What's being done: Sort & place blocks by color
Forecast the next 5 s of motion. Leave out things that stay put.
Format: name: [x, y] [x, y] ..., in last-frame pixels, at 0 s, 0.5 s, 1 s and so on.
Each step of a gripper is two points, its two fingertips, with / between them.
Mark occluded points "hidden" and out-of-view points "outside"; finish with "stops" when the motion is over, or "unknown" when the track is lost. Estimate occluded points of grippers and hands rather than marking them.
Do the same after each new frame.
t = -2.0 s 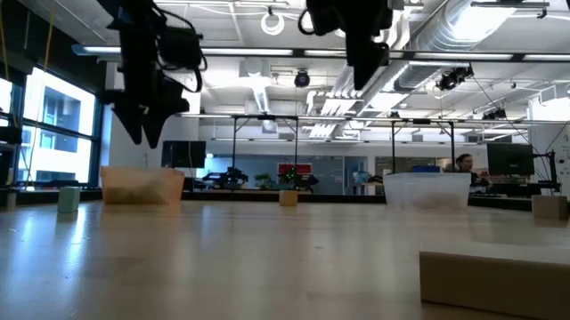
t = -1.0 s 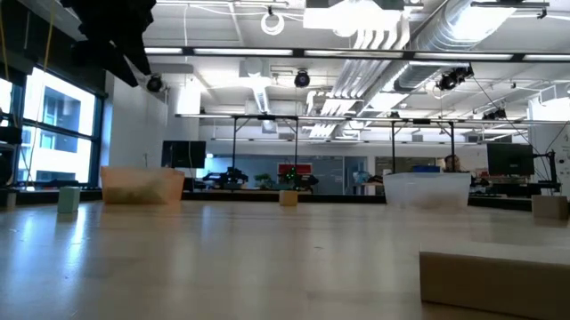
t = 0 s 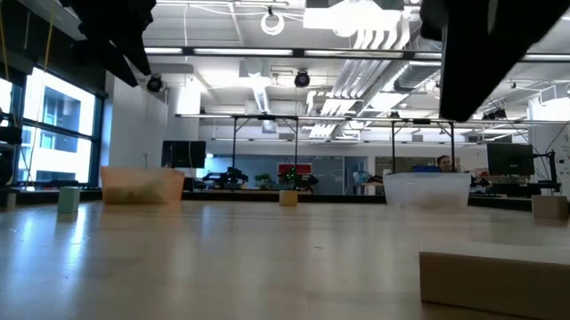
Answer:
long brown block: [504, 283] [507, 276] [510, 269] [549, 195] [566, 79] hidden hidden hidden hidden hidden hidden
robot's left gripper: [137, 85]/[149, 76] [137, 85]/[149, 76] [137, 85]/[149, 76] [137, 85]/[149, 76] [137, 85]/[149, 76] [137, 85]/[149, 76] [137, 85]/[149, 76] [137, 85]/[148, 75] [138, 90]/[150, 81] [137, 99]/[151, 91] [88, 108]/[106, 103]
robot's right gripper: [511, 32]/[459, 107] [534, 199]/[467, 209] [539, 282]/[501, 264] [568, 185]/[551, 182] outside outside outside outside outside outside [419, 5]/[441, 17]

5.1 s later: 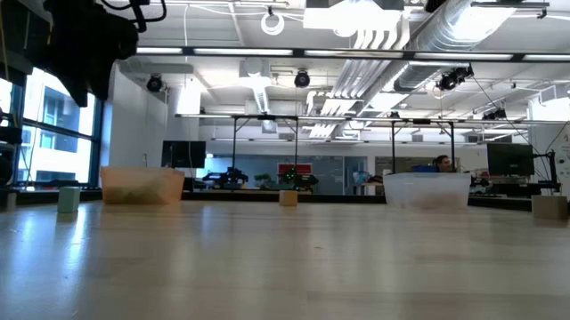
green block: [69, 199] [69, 199] [69, 199] [69, 199] [69, 199] [69, 199] [111, 170] [140, 145] [146, 152] [144, 173] [142, 190]
robot's left gripper: [85, 108]/[103, 102] [74, 106]/[106, 101] [63, 119]/[101, 120] [53, 168]/[95, 170] [47, 206]/[91, 204] [76, 211]/[86, 210] [123, 185]/[128, 184] [154, 141]/[157, 140] [147, 142]/[150, 141] [148, 155]/[151, 155] [153, 154]/[161, 154]
robot's right gripper: [410, 2]/[429, 13] [403, 9]/[416, 15] [402, 32]/[410, 30] [398, 44]/[405, 40] [399, 49]/[405, 46] [389, 47]/[397, 45] [365, 38]/[374, 43] [348, 38]/[360, 45] [333, 66]/[346, 71] [306, 92]/[320, 99] [290, 124]/[301, 131]

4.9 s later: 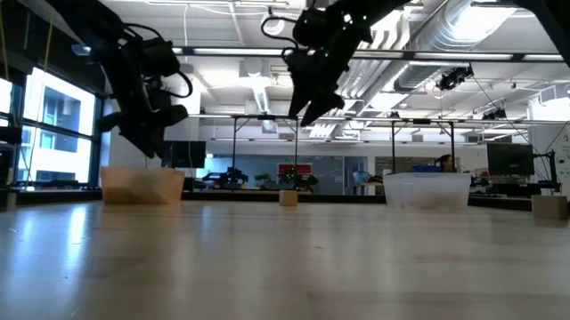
orange cube: [289, 198] [289, 198] [289, 198] [289, 198] [289, 199] [310, 185] [340, 166] [372, 134] [403, 124] [438, 161] [429, 175]
robot's left gripper: [152, 156]/[159, 155] [163, 140]/[174, 139] [179, 112]/[189, 109] [178, 112]/[189, 110] [178, 112]/[188, 110] [175, 114]/[185, 112] stops
robot's right gripper: [292, 117]/[302, 125] [285, 145]/[295, 151] [286, 166]/[287, 166] [286, 191]/[285, 190] [289, 199]/[289, 197] [310, 185]/[312, 185] [340, 166]/[342, 164] [371, 136]/[374, 132] [404, 127]/[408, 120] [434, 163]/[441, 158] [418, 174]/[432, 172]

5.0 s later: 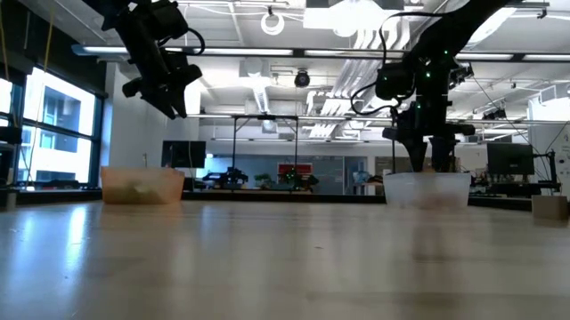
orange cube: [429, 175] [417, 198] stops
brown cube: [550, 207] [550, 207] [550, 207] [550, 207] [550, 207] [542, 202] [527, 169] [552, 117] hidden hidden hidden
robot's left gripper: [172, 116]/[182, 115] [172, 116]/[182, 115] [172, 116]/[182, 115] [172, 116]/[182, 115] [172, 116]/[182, 115] [172, 116]/[182, 115] [172, 116]/[182, 115] [172, 116]/[182, 115] [177, 115]/[187, 114] [195, 95]/[205, 89] [198, 48]/[205, 35]
robot's right gripper: [418, 174]/[432, 172] [413, 153]/[438, 153] [455, 138]/[478, 136] [508, 170]/[530, 162] [531, 203]/[555, 194] [542, 214]/[556, 210] [503, 175]/[514, 175] outside outside outside outside

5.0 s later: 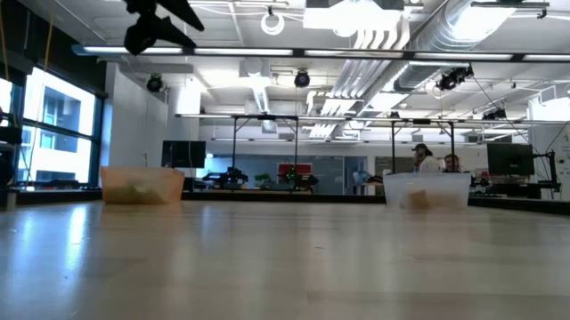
robot's left gripper: [198, 48]/[205, 35] [182, 3]/outside outside [127, 10]/outside [126, 49]/[110, 31] [130, 68]/[118, 50] [137, 74]/[129, 58] [137, 74]/[129, 58] [139, 75]/[131, 61] [144, 67]/[133, 53] [144, 69]/[132, 57]
robot's right gripper: outside outside [439, 24]/[452, 58] outside/[386, 29] outside/[393, 15] outside [460, 27]/[463, 51] [494, 4]/[469, 36] [490, 39]/[464, 67] [488, 57]/[464, 83] [479, 64]/[460, 88]

